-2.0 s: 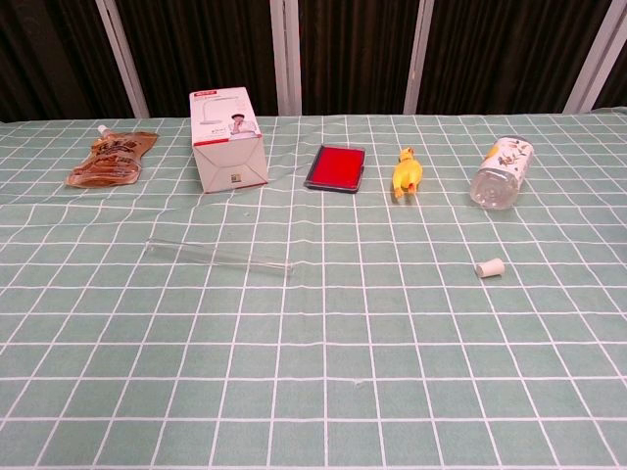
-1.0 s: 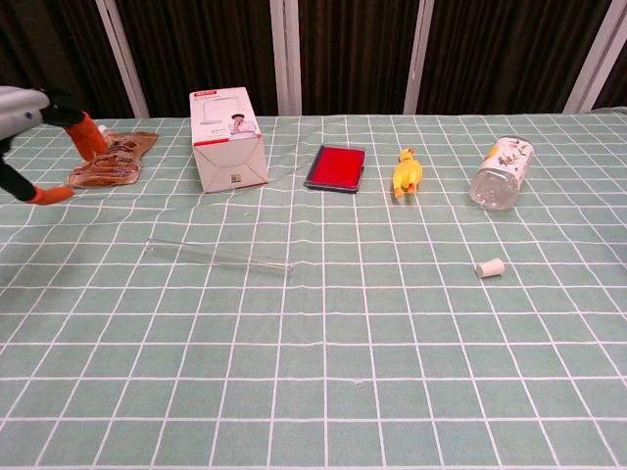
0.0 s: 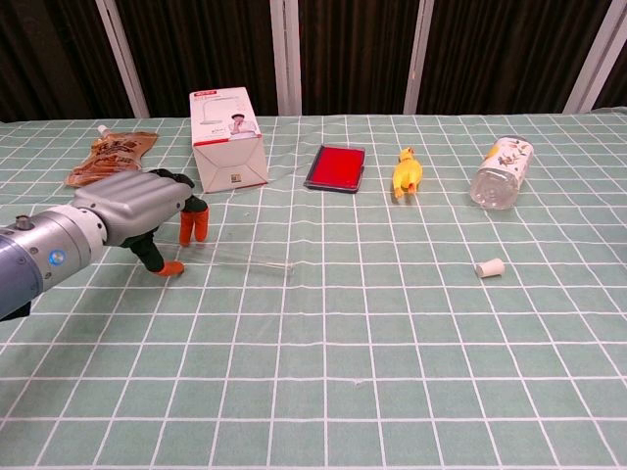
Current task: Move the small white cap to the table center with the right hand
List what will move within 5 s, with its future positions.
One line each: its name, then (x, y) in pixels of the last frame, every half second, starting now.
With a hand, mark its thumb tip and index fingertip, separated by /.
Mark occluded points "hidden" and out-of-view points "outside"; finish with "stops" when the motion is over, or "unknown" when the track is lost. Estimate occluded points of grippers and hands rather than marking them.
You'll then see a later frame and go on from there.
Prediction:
clear glass test tube: (219, 257) (219, 257) (221, 256) (231, 211) (220, 137) (206, 106) (199, 100) (198, 104) (197, 107) (197, 111) (210, 124)
small white cap: (490, 267) (490, 267) (490, 267) (490, 267) (490, 267) (490, 267) (490, 267) (490, 267) (490, 267) (491, 265) (495, 236)
left robot hand: (183, 266)/(185, 245) (190, 264)/(191, 248) (199, 259)/(194, 250) (205, 220)/(200, 212) (189, 153)/(184, 147) (173, 122)/(170, 115) (167, 116)/(163, 109) (164, 119)/(159, 113) (163, 121)/(159, 116) (164, 126)/(159, 120) (177, 139)/(172, 134)
right robot hand: outside outside outside outside (604, 217)/(577, 165) (542, 253)/(517, 221) (513, 273)/(491, 246) (502, 275)/(482, 250) (501, 273)/(488, 253) (497, 275)/(490, 257) (500, 246)/(496, 227)

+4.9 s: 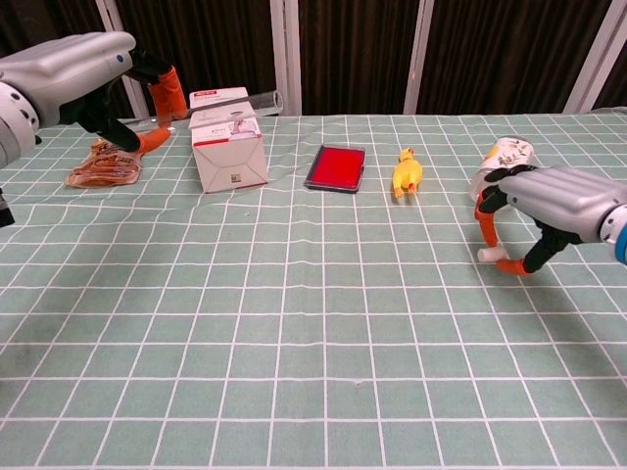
clear glass test tube: (203, 117) (240, 152) (256, 167) (253, 171) (251, 178) (249, 182) (259, 185) (263, 189) (268, 195) (272, 196) (276, 197)
small white cap: (492, 254) (509, 164) (471, 131) (427, 119) (399, 123) (373, 130) (374, 120) (369, 126) (366, 133) (358, 137) (361, 139)
left robot hand: (169, 131)/(165, 125) (209, 172)/(202, 168) (232, 190)/(225, 186) (233, 192)/(224, 190) (233, 200)/(222, 197) (232, 202)/(220, 200) (241, 207)/(229, 205) (247, 210)/(235, 210) (252, 215)/(240, 214) (257, 216)/(245, 215) (260, 217)/(248, 216)
right robot hand: (497, 263)/(493, 245) (512, 176)/(511, 154) (477, 143)/(472, 120) (433, 130)/(427, 108) (405, 132)/(397, 113) (378, 141)/(372, 120) (381, 129)/(373, 110) (375, 136)/(369, 116) (372, 142)/(364, 122) (363, 148)/(357, 127) (367, 148)/(360, 129)

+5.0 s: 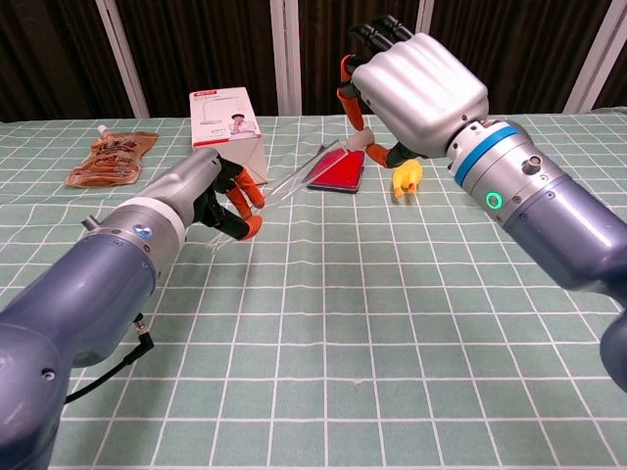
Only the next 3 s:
clear glass test tube: (276, 197) (280, 199) (282, 201) (288, 190) (279, 185) (257, 232) (241, 257)
small white cap: (361, 139) (356, 145) (353, 149) (360, 138) (359, 144) (336, 219) (320, 257)
left robot hand: (260, 217)/(248, 216) (265, 220)/(253, 219) (269, 220)/(258, 219) (273, 209)/(261, 209) (263, 203)/(252, 203) (234, 239)/(224, 234) (215, 268)/(211, 243)
right robot hand: (367, 148)/(360, 129) (363, 153)/(355, 134) (360, 157)/(351, 138) (361, 153)/(340, 117) (386, 141)/(333, 43) (412, 121)/(364, 17) (428, 114)/(383, 4)

